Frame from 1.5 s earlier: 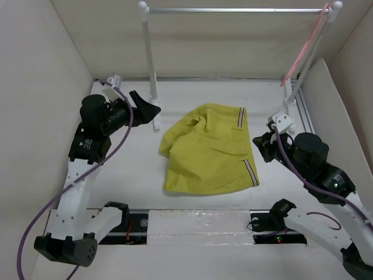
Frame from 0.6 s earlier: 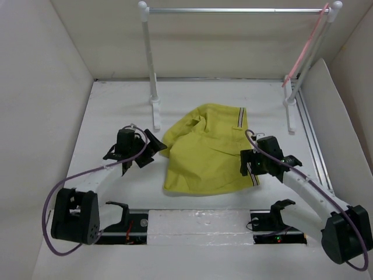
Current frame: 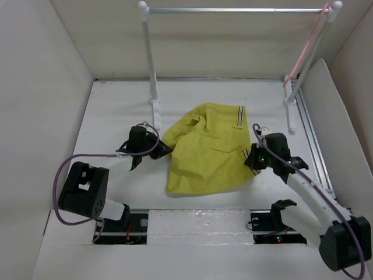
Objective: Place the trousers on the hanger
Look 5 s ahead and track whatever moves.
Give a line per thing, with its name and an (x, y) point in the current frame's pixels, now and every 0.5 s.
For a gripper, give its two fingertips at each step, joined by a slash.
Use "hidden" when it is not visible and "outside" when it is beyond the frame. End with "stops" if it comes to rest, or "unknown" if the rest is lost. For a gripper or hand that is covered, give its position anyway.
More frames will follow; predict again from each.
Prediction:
yellow-green trousers: (211, 150) (236, 155) (257, 159) (244, 155) (221, 151) (198, 149) (212, 148) (211, 148) (211, 148) (205, 149) (194, 152)
robot's left gripper: (171, 149)/(172, 148) (114, 55)/(115, 55) (184, 167)/(201, 164) (203, 154)/(205, 154) (107, 78)/(108, 78) (150, 109)/(168, 103) (147, 145)/(157, 140) (161, 153)/(171, 147) (166, 146)/(167, 145) (130, 113)/(132, 112) (65, 156)/(80, 140)
robot's right gripper: (245, 163)/(245, 163) (287, 98)/(287, 98) (280, 113)/(280, 113) (270, 117)/(270, 117) (262, 102)/(262, 102) (272, 146)/(272, 146) (277, 120)/(277, 120) (270, 125)/(270, 125) (264, 132)/(264, 132) (278, 127)/(278, 127) (285, 144)/(285, 144)

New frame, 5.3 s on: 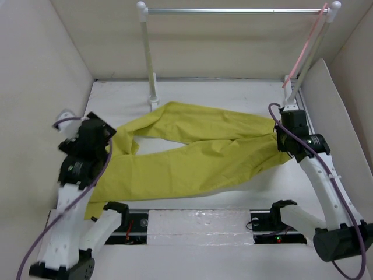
yellow-green trousers: (188, 155) (193, 155) (196, 154) (196, 154) (195, 155) (216, 147) (223, 145) (223, 145) (222, 145) (216, 146) (215, 146)
robot's left gripper: (85, 146)/(104, 126) (112, 148)/(127, 133) (123, 124)/(139, 112) (203, 155)/(222, 163) (178, 168)/(196, 174) (185, 159)/(205, 164) (108, 140)/(124, 125) (117, 155)/(128, 139) (120, 128)/(121, 127) (83, 116)/(97, 102) (95, 132)/(109, 120)
robot's right gripper: (286, 144)/(286, 144) (277, 161)/(281, 162) (283, 130)/(294, 133) (275, 133)/(288, 138) (275, 132)/(275, 132) (307, 116)/(307, 116) (286, 120)/(286, 120) (230, 155)/(239, 153) (220, 167)/(227, 162) (222, 161)/(230, 157) (231, 159)/(231, 159)

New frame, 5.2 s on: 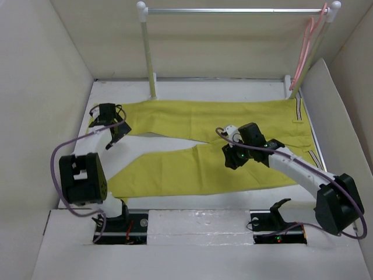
yellow-green trousers: (215, 146) (215, 146) (214, 146) (214, 146) (214, 146) (214, 144) (214, 144) (214, 144) (215, 143) (221, 137) (216, 144)
robot's left gripper: (111, 144)/(125, 133) (130, 164)/(146, 152) (143, 157)/(144, 156) (144, 157)/(160, 146) (121, 175)/(132, 160) (128, 159)/(128, 158) (97, 163)/(105, 145) (91, 171)/(96, 155) (100, 166)/(101, 165) (86, 114)/(86, 113) (97, 165)/(97, 164)
robot's right gripper: (225, 166)/(230, 161) (215, 162)/(220, 157) (217, 159)/(222, 154) (220, 156)/(225, 151) (217, 160)/(222, 154) (217, 159)/(222, 153) (216, 157)/(220, 151) (215, 163)/(219, 157) (216, 161)/(220, 155) (216, 160)/(220, 154) (219, 163)/(223, 158)

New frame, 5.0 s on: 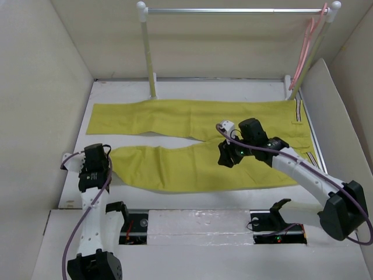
yellow-green trousers: (216, 144) (219, 141) (217, 143) (217, 143) (215, 138) (212, 129) (214, 124) (213, 123) stops
robot's left gripper: (98, 166)/(98, 164) (82, 134)/(83, 133) (101, 133)/(102, 132) (105, 132)/(106, 131) (100, 126)/(102, 125) (93, 119)/(94, 119) (96, 111)/(97, 110) (96, 101)/(109, 96) (92, 135)/(104, 124) (104, 139)/(112, 128) (101, 134)/(102, 133)
robot's right gripper: (218, 163)/(222, 157) (257, 151)/(261, 151) (314, 165)/(321, 173) (309, 177)/(316, 185) (314, 168)/(314, 168) (326, 119)/(326, 119) (312, 99)/(312, 99) (297, 92)/(307, 98) (284, 112)/(284, 112) (289, 139)/(297, 149) (291, 136)/(291, 136)

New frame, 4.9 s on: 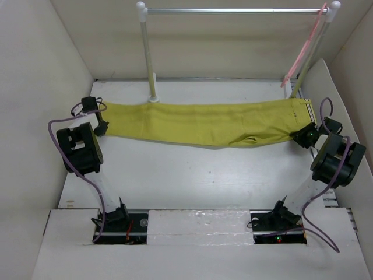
yellow-green trousers: (212, 123) (203, 129) (212, 142) (212, 142) (211, 143) (207, 146) (228, 139) (215, 137) (194, 140) (178, 145) (167, 152)
robot's left gripper: (102, 134)/(103, 134) (86, 143)/(86, 142) (79, 149)/(80, 147) (127, 134)/(134, 128) (112, 149)/(116, 142) (136, 148)/(142, 143) (212, 164)/(216, 164) (227, 169)/(231, 169) (127, 118)/(131, 114) (97, 107)/(101, 102) (109, 132)/(123, 121)
robot's right gripper: (292, 135)/(293, 137) (293, 137)/(293, 137) (290, 163)/(299, 175) (303, 159)/(310, 173) (309, 152)/(309, 152) (306, 118)/(306, 118) (324, 89)/(324, 89) (271, 89)/(271, 89) (200, 88)/(200, 88) (107, 130)/(120, 122) (170, 137)/(170, 137)

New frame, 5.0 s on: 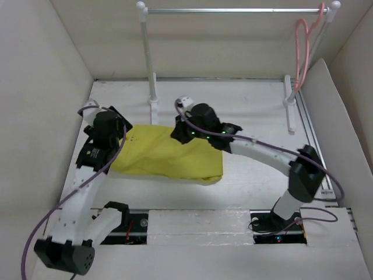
pink plastic hanger: (304, 48) (304, 47) (304, 47) (304, 47) (304, 47) (304, 46) (304, 42) (284, 52) (271, 81) (261, 109) (257, 114)
robot's left gripper: (109, 132)/(124, 121) (104, 164)/(116, 148) (102, 173)/(104, 156) (125, 121)/(129, 117) (194, 139)/(196, 139) (198, 149)/(204, 150) (199, 151)/(206, 151) (223, 106)/(241, 108) (242, 95)/(262, 95) (240, 110)/(259, 109) (247, 119)/(260, 117)
robot's right gripper: (170, 136)/(170, 136) (217, 164)/(229, 160) (223, 172)/(223, 172) (231, 145)/(238, 143) (290, 43)/(307, 42) (291, 65)/(305, 69) (287, 74)/(288, 74) (291, 75)/(291, 75) (281, 104)/(282, 104) (273, 130)/(273, 130) (262, 140)/(263, 140)

